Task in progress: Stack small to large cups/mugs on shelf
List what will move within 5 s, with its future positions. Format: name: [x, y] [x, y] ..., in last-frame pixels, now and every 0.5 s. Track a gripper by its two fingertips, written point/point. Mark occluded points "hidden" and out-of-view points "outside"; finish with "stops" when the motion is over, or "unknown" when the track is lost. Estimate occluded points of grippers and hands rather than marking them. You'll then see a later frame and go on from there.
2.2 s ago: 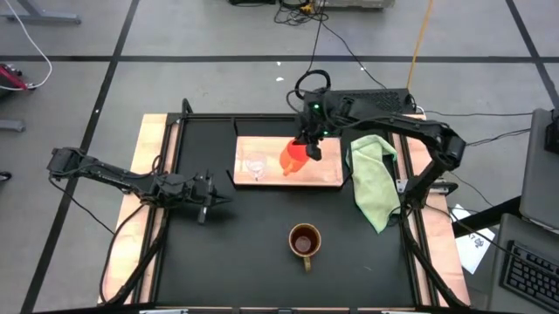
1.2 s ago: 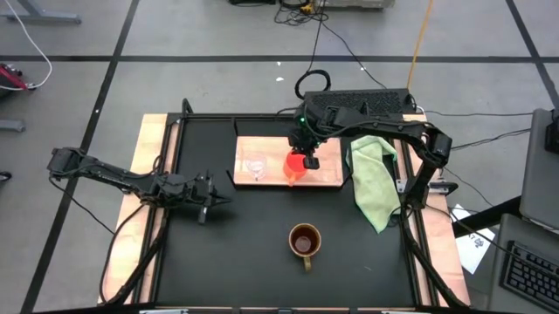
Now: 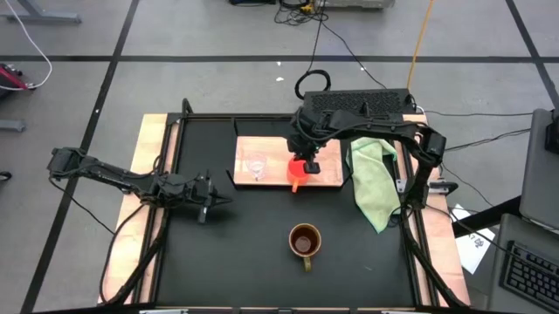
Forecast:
right gripper: [293, 160]/[296, 157] [292, 160]/[294, 157] [292, 161]/[294, 156] [290, 160]/[293, 152] [290, 152]/[291, 147] [303, 152]/[303, 148] [311, 160]/[311, 158] [311, 167]/[311, 165] [307, 167]/[307, 165] [306, 165]/[306, 163] [309, 162]/[309, 160]

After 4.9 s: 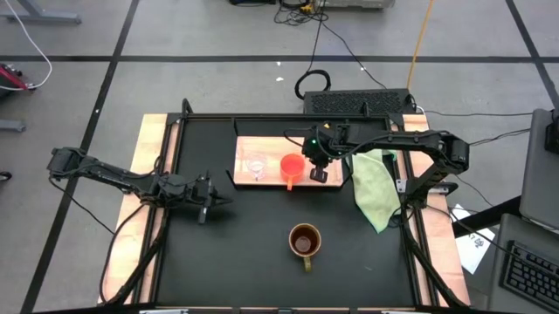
right gripper: [309, 161]/[309, 160] [309, 163]/[309, 161] [331, 171]/[331, 170] [344, 180]/[344, 178] [347, 184]/[347, 182] [348, 188]/[348, 187] [349, 195]/[349, 193] [350, 201]/[350, 200] [336, 215]/[335, 214] [319, 221]/[318, 219] [313, 218]/[311, 215]

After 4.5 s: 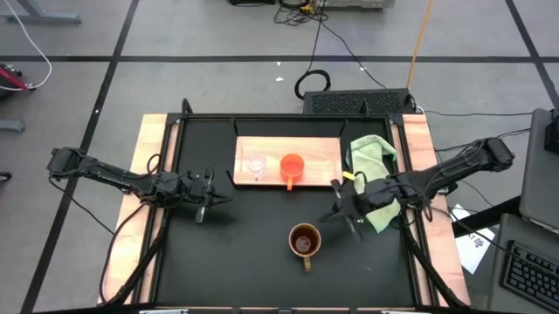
brown ceramic mug: [305, 242] [305, 242] [305, 242] [305, 242] [305, 242] [305, 242] [305, 242] [305, 242] [305, 241] [308, 236] [314, 230]
right gripper: [319, 221]/[318, 219] [313, 218]/[311, 215] [307, 215]/[305, 212] [310, 219]/[304, 214] [315, 229]/[307, 221] [316, 235]/[310, 225] [313, 238]/[313, 225] [310, 238]/[314, 226] [309, 233]/[313, 227] [312, 227]/[316, 222] [320, 220]/[323, 216]

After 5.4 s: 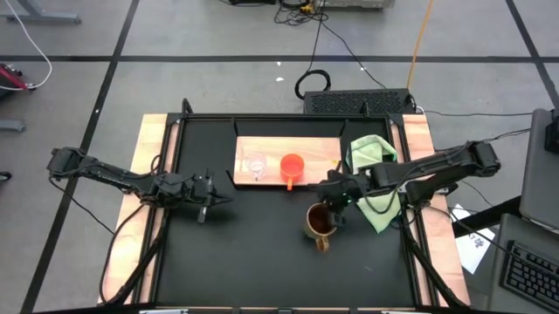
brown ceramic mug: [319, 223] [326, 222] [324, 221] [323, 208] [323, 195] [324, 181] [326, 170] [325, 165] [323, 165] [323, 159] [324, 157]
right gripper: [327, 214]/[330, 209] [333, 208]/[335, 202] [332, 206]/[334, 201] [331, 195]/[334, 190] [330, 185]/[334, 180] [331, 174]/[334, 169] [332, 162]/[336, 158] [330, 156]/[334, 152] [327, 156]/[331, 152] [327, 151]/[330, 146] [327, 149]/[331, 144]

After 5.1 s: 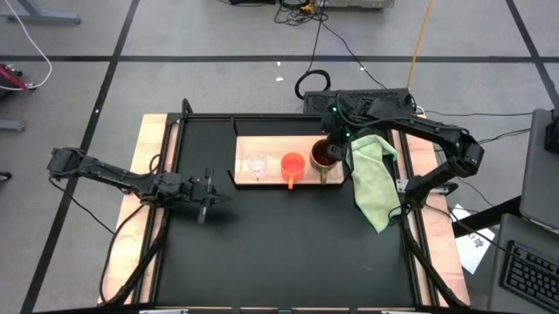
right gripper: [328, 148]/[331, 144] [326, 150]/[329, 146] [325, 150]/[328, 146] [325, 150]/[328, 146] [324, 150]/[328, 145] [322, 151]/[329, 143] [321, 149]/[328, 141] [322, 143]/[328, 135] [329, 144]/[332, 136] [341, 154]/[344, 149] [357, 163]/[357, 160]

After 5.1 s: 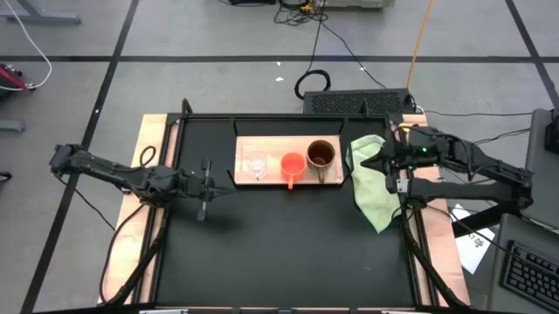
left gripper: [235, 190]/[235, 192] [225, 188]/[225, 189] [224, 188]/[224, 190] [224, 189]/[224, 191] [219, 189]/[219, 190] [214, 191]/[214, 193] [212, 194]/[212, 196] [215, 195]/[215, 197] [220, 196]/[220, 197] stops
right gripper: [360, 165]/[360, 162] [367, 170]/[367, 167] [369, 171]/[369, 168] [369, 171]/[369, 168] [369, 171]/[369, 168] [368, 174]/[368, 172] [365, 179]/[365, 176] [357, 182]/[357, 180] [352, 185]/[352, 183] stops

